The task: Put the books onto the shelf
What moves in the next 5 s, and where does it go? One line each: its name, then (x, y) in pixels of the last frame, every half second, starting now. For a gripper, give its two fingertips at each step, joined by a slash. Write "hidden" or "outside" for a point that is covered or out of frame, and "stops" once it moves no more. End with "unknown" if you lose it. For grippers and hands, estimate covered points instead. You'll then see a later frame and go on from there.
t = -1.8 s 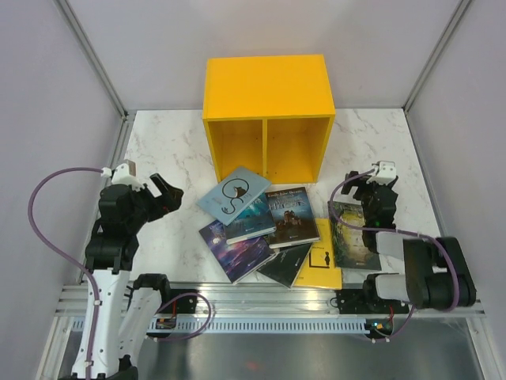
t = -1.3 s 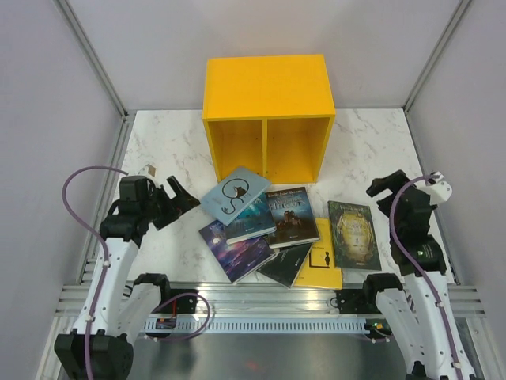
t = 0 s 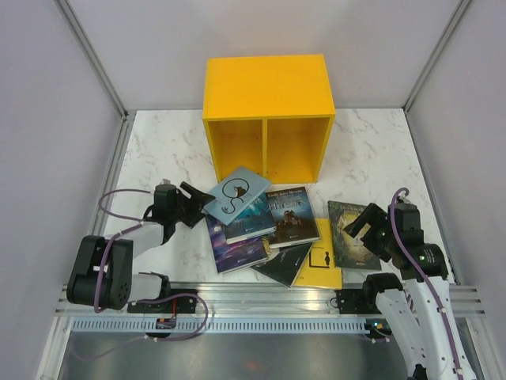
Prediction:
light blue book: (235, 195) (237, 193) (237, 191) (234, 181) (237, 179) (239, 185) (238, 186) (239, 186) (241, 185) (243, 180) (242, 168)
teal book: (247, 217) (247, 216) (246, 216) (244, 215) (242, 213) (237, 210) (235, 208) stops
robot's left gripper: (205, 213)/(214, 198) (211, 183)/(211, 183) (210, 184)/(210, 183) (205, 173)/(206, 172) (226, 157)/(227, 156) (226, 159)/(228, 158) (228, 161)/(229, 160) (230, 162)/(231, 161) (234, 160)/(235, 160) (214, 160)/(234, 153) (183, 182)/(208, 175)
robot's right gripper: (346, 229)/(366, 245) (345, 233)/(366, 249) (333, 216)/(350, 230) (286, 186)/(300, 198) (251, 188)/(272, 190) (244, 215)/(268, 201) (238, 210)/(261, 193) (232, 209)/(254, 193) (245, 199)/(251, 194) (249, 184)/(249, 184) (248, 172)/(248, 172)

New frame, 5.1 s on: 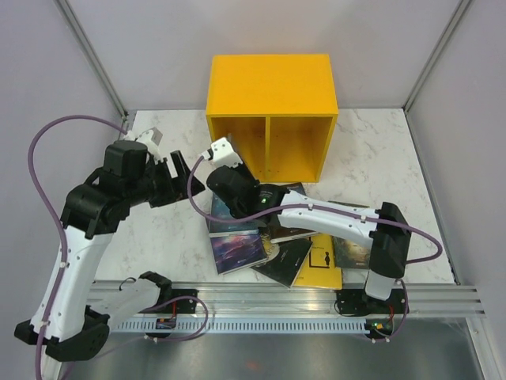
light blue book: (242, 165) (249, 145) (247, 142) (245, 143) stops
robot's left gripper: (180, 194)/(203, 187) (170, 215)/(192, 209) (167, 222)/(189, 216) (170, 227)/(191, 220) (169, 229)/(191, 222) (177, 230)/(199, 223) (205, 207)/(224, 198) (208, 196)/(224, 186) (215, 205)/(229, 195) (221, 205)/(230, 197) (238, 200)/(243, 193)
robot's right gripper: (243, 166)/(243, 166) (248, 139)/(248, 139) (254, 136)/(254, 136) (261, 150)/(261, 150) (249, 171)/(265, 167) (251, 177)/(272, 171) (256, 206)/(276, 205) (249, 205)/(267, 207) (248, 204)/(259, 205) (250, 202)/(257, 204) (258, 201)/(264, 202)

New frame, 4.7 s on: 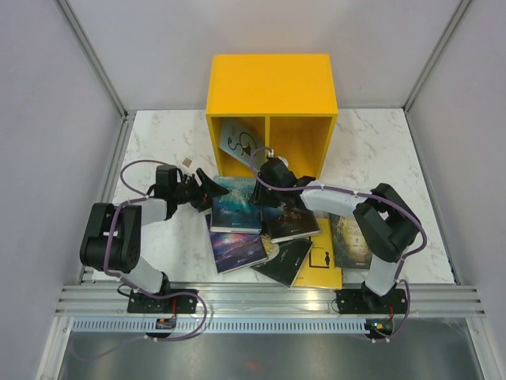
teal book: (236, 204) (247, 204) (248, 206) (249, 208) (250, 209) (250, 215) (259, 217) (270, 209) (248, 214) stops
purple book: (236, 239) (233, 240) (233, 240) (233, 241) (233, 241) (230, 243) (230, 243) (228, 242) (187, 239) (178, 236) (177, 236)
dark blue Wuthering Heights book: (289, 213) (294, 211) (295, 211) (296, 211) (298, 211) (299, 210) (302, 210) (303, 210) (304, 210) stops
robot's left gripper: (221, 201)/(229, 192) (247, 210)/(253, 204) (235, 214)/(243, 210) (241, 221)/(250, 218) (238, 217)/(245, 215) (234, 210)/(240, 208) (246, 228)/(256, 227) (267, 218)/(283, 220) (260, 222)/(271, 222) (220, 208)/(236, 205) (214, 213)/(229, 209)
robot's right gripper: (252, 202)/(259, 203) (261, 203)/(267, 204) (266, 216)/(273, 216) (274, 220)/(280, 221) (283, 222)/(289, 222) (289, 224)/(295, 224) (276, 227)/(281, 228) (274, 228)/(279, 229) (274, 228)/(279, 228) (269, 213)/(285, 220) (256, 207)/(270, 216)

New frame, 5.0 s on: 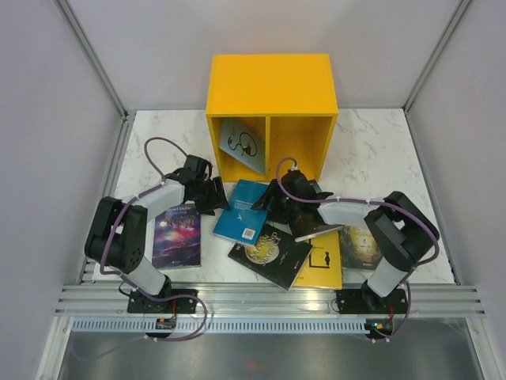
teal book: (246, 212) (244, 212) (257, 200) (282, 182) (306, 163) (306, 154) (299, 148) (294, 145) (292, 138) stops
robot's left gripper: (215, 213)/(230, 209) (222, 210)/(234, 207) (214, 216)/(231, 211) (197, 219)/(220, 214) (190, 220)/(214, 214) (184, 216)/(209, 211) (175, 214)/(202, 210) (175, 213)/(201, 209) (174, 213)/(200, 208) (177, 212)/(203, 207) (223, 258)/(245, 253)
robot's right gripper: (255, 207)/(268, 216) (252, 209)/(255, 211) (279, 210)/(283, 213) (308, 184)/(313, 187) (309, 157)/(316, 159) (309, 145)/(315, 147) (299, 149)/(304, 152) (294, 149)/(298, 152) (291, 140)/(297, 146) (290, 164)/(305, 174) (294, 194)/(313, 200)

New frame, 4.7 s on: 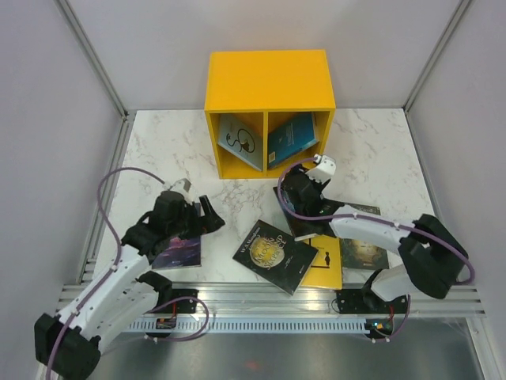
black book with gold moon: (275, 256) (275, 256) (275, 253) (273, 249) (280, 253) (286, 256) (286, 256) (288, 255) (285, 255) (269, 253) (258, 247)
dark blue Wuthering Heights book: (307, 211) (307, 211) (306, 210) (305, 210) (305, 208) (306, 207) (312, 206) (329, 198) stops
robot's left gripper: (201, 229)/(223, 223) (228, 267)/(248, 259) (244, 253)/(263, 243) (249, 247)/(266, 236) (260, 258)/(273, 247) (262, 256)/(269, 250) (256, 248)/(258, 246) (252, 245)/(262, 238) (262, 256)/(274, 249) (254, 254)/(263, 248) (247, 249)/(253, 246)
robot's right gripper: (289, 173)/(307, 181) (298, 204)/(316, 209) (294, 202)/(310, 208) (287, 205)/(302, 211) (274, 208)/(287, 214) (257, 223)/(269, 229) (250, 235)/(262, 240) (295, 237)/(312, 242) (303, 241)/(314, 244) (289, 246)/(293, 247) (276, 244)/(279, 245)

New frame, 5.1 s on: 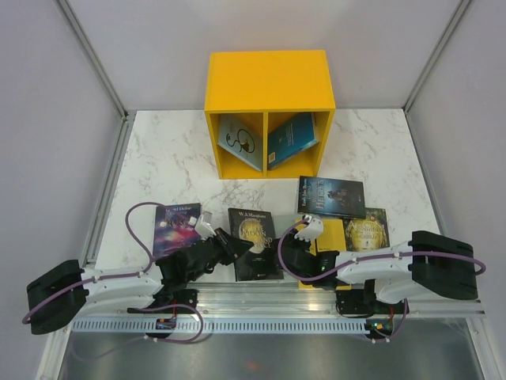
black book with gold moon: (255, 245) (255, 242) (244, 228) (231, 195) (230, 163) (233, 152) (237, 148) (238, 146) (239, 143) stops
robot's left gripper: (251, 243)/(252, 243) (250, 241)/(254, 241) (239, 227)/(243, 227) (229, 191)/(233, 190) (230, 164)/(234, 163) (235, 153)/(239, 152) (238, 154)/(241, 153) (237, 147)/(241, 146) (239, 139)/(243, 136) (241, 132)/(244, 130) (238, 149)/(256, 138)
robot's right gripper: (275, 242)/(277, 243) (275, 250)/(280, 251) (288, 253)/(294, 254) (290, 253)/(296, 254) (294, 254)/(298, 255) (294, 257)/(298, 258) (295, 258)/(298, 259) (289, 255)/(293, 256) (284, 253)/(289, 254) stops

